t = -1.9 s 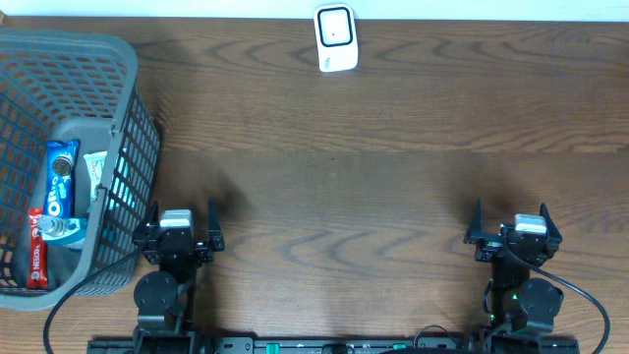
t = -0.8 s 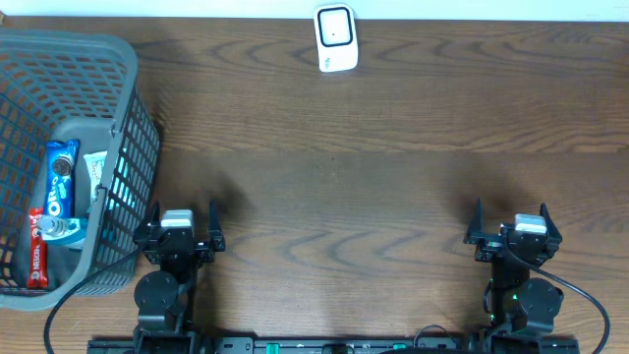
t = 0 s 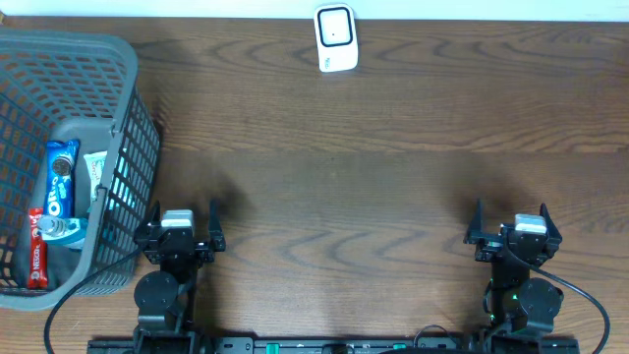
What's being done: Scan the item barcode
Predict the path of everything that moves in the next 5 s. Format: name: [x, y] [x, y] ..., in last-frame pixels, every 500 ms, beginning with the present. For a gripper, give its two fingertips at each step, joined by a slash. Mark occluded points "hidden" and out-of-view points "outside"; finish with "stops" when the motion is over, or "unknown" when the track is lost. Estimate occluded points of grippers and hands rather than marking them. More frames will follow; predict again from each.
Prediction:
robot's left gripper: [162, 205]/[210, 202] [162, 205]/[211, 202] [162, 205]/[211, 202] [173, 204]/[219, 202] [180, 198]/[228, 202] [209, 188]/[253, 204] [219, 131]/[255, 138] [58, 130]/[85, 74] [10, 208]/[23, 142] [9, 265]/outside [35, 256]/[34, 212]

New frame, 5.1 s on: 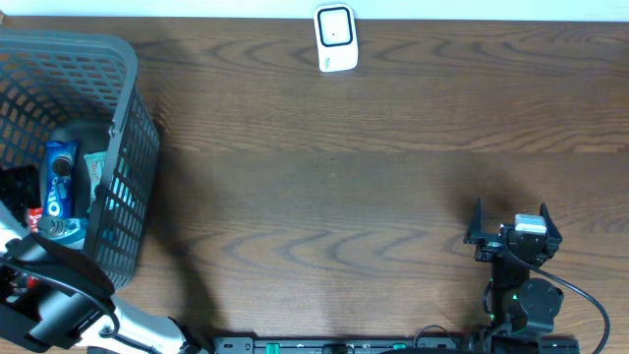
teal mouthwash bottle: [65, 231] [65, 231] [65, 230] [63, 229] [55, 214] [49, 157] [98, 120] [183, 116] [253, 140] [310, 160] [312, 156]
robot's left gripper: [38, 258]/[38, 214] [64, 259]/[69, 218] [66, 249]/[68, 234] [63, 249]/[66, 234] [41, 221]/[42, 202] [27, 172]/[24, 149] [78, 138]/[77, 115] [180, 127]/[186, 105] [279, 146]/[286, 129] [303, 164]/[303, 147] [309, 171]/[308, 141]

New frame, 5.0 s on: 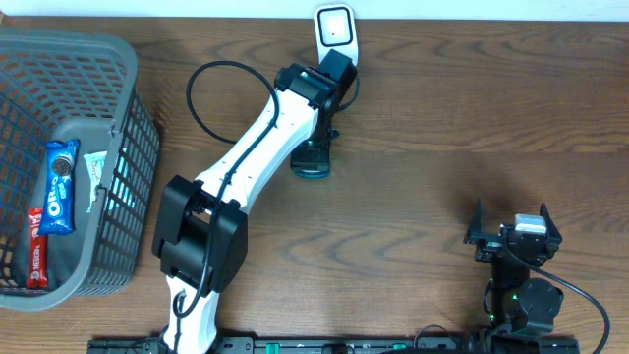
pale green wipes packet: [108, 181] [108, 181] [108, 181] [108, 181] [108, 181] [108, 181] [108, 181] [107, 180] [88, 166] [78, 126] [280, 117]
robot's left gripper: [309, 171]/[308, 141] [303, 173]/[302, 133] [264, 140]/[272, 87] [60, 168]/[58, 97] [14, 180]/[45, 126] [56, 176]/[94, 138] [77, 191]/[112, 158] [106, 191]/[117, 180] [86, 175]/[89, 173] [55, 125]/[57, 122] [281, 118]/[284, 119]

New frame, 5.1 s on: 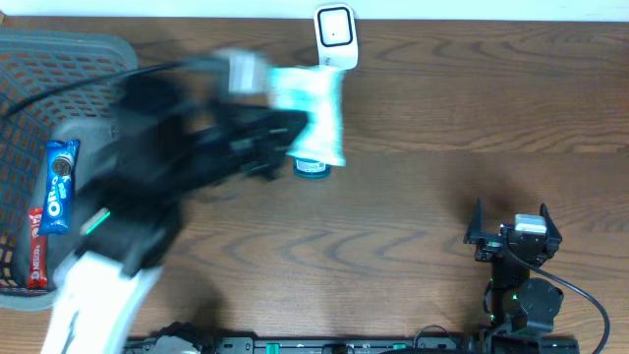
pale green wipes packet: [308, 116] [382, 157] [377, 183] [380, 183] [401, 196] [404, 197] stops
robot's left gripper: [314, 121]/[317, 121] [392, 178]/[395, 178] [377, 177]/[403, 183] [378, 166]/[380, 167] [375, 183]/[377, 184] [372, 129]/[420, 147] [239, 76]/[304, 81] outside/[28, 119] [20, 189]/[68, 152] [46, 201]/[94, 177] [38, 213]/[82, 186]

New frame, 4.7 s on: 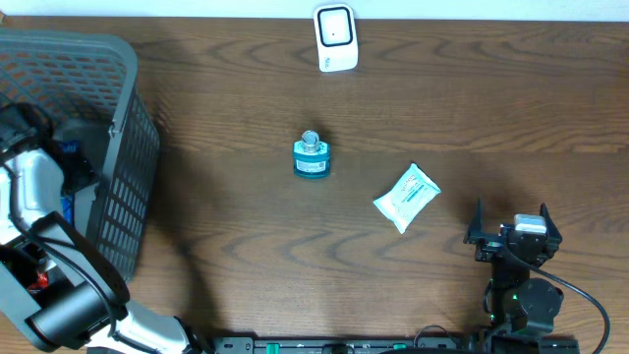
blue Oreo pack: [59, 187] [65, 185] [88, 169] [123, 143] [179, 141] [268, 173] [278, 182] stops
robot's left gripper: [30, 207]/[77, 181] [50, 208]/[83, 187] [70, 196]/[73, 194] [18, 140]/[22, 137] [195, 167]/[199, 165] [262, 187]/[264, 185] [253, 200]/[278, 180] [225, 171]/[267, 145] [61, 139]/[123, 99] outside/[11, 171] outside/[35, 207]

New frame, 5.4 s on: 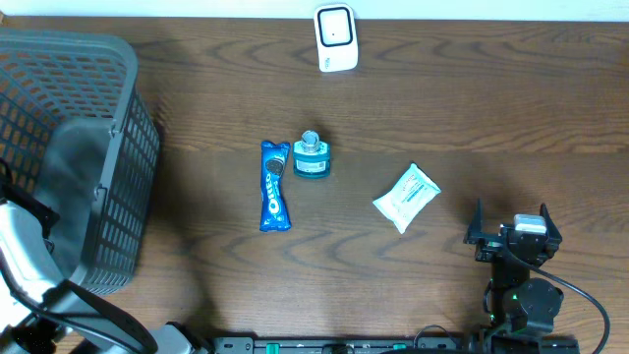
red Nescafe sachet: hidden [38, 248] [38, 248] [38, 246] [56, 218] [89, 189] [108, 179] [109, 179] [109, 180] [97, 174] [85, 170]
robot's left gripper: [22, 246]/[25, 243] [3, 263]/[4, 261] [22, 269]/[24, 267] [30, 269]/[34, 265] [47, 237]/[50, 233] [59, 215]/[98, 184] [54, 207]/[98, 179] [64, 195]/[111, 174] [83, 195]/[128, 180] [108, 185]/[109, 184] [50, 153]/[52, 152]

